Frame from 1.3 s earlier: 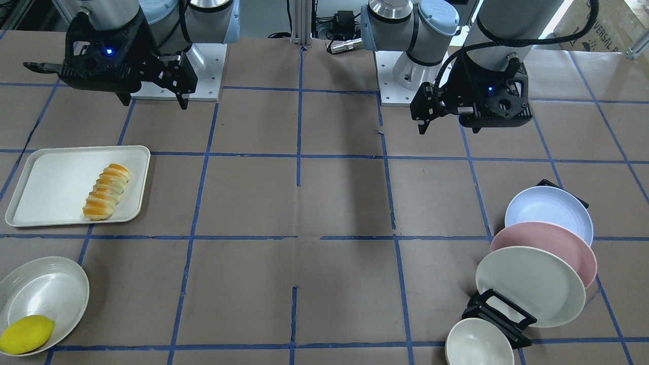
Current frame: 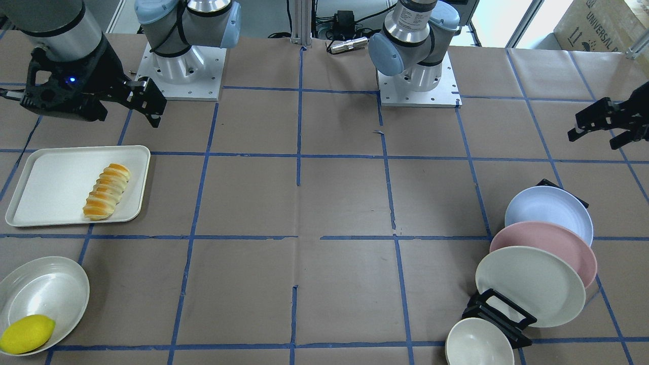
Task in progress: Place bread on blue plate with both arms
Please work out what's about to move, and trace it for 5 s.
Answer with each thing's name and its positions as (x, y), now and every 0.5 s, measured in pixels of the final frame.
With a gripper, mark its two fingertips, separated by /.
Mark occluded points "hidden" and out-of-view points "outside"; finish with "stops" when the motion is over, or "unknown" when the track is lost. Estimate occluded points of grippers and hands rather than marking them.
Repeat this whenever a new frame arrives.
sliced bread loaf: (107, 192) (107, 192) (107, 192) (107, 192) (107, 192) (107, 193) (95, 165) (81, 129) (102, 95) (128, 97) (159, 120)
blue plate: (549, 220) (549, 220) (549, 220) (549, 220) (549, 220) (552, 218) (551, 196) (545, 170) (475, 160) (418, 170) (369, 194)
robot's left gripper: (609, 146)/(570, 139) (637, 188)/(605, 177) (606, 224)/(580, 214) (592, 238)/(568, 228) (584, 236)/(576, 233) (588, 233)/(586, 233) (597, 219)/(595, 218) (589, 181)/(587, 180) (527, 163)/(525, 163) (445, 180)/(442, 179) (382, 226)/(379, 225)
robot's right gripper: (157, 126)/(108, 120) (120, 167)/(77, 165) (124, 188)/(89, 185) (118, 191)/(86, 186) (123, 196)/(94, 192) (119, 201)/(103, 199) (102, 192)/(95, 192) (87, 138)/(81, 138) (95, 92)/(89, 91) (153, 110)/(147, 110) (188, 131)/(182, 131)

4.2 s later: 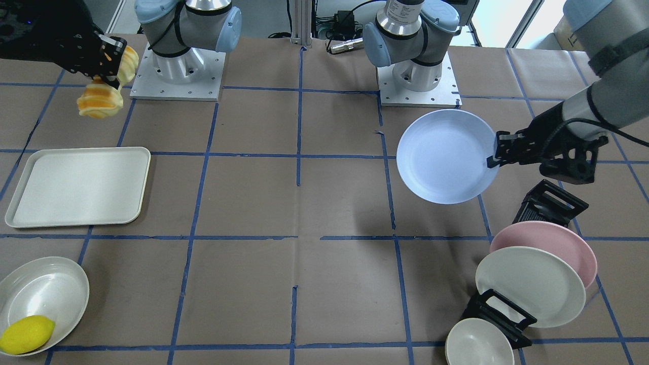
sliced bread loaf: (110, 82) (140, 106) (171, 130) (202, 155) (231, 194) (256, 222) (273, 234) (289, 245) stops
blue plate: (447, 156) (399, 180) (350, 203) (306, 225) (300, 231) (296, 234) stops
robot's left gripper: (492, 165)/(489, 164) (416, 199)/(414, 198) (364, 232)/(362, 231) (341, 240)/(338, 239) (343, 254)/(323, 245) (414, 225)/(376, 216) (470, 149)/(424, 144) (473, 127)/(427, 127) (472, 129)/(425, 129) (469, 128)/(421, 129) (466, 127)/(419, 128)
robot's right gripper: (117, 92)/(110, 92) (175, 123)/(168, 123) (193, 135)/(188, 135) (203, 160)/(197, 160) (235, 191)/(230, 192) (268, 235)/(263, 236) (294, 248)/(289, 249) (294, 245)/(289, 246) (306, 239)/(277, 246) (297, 239)/(254, 247) (218, 263)/(159, 266)

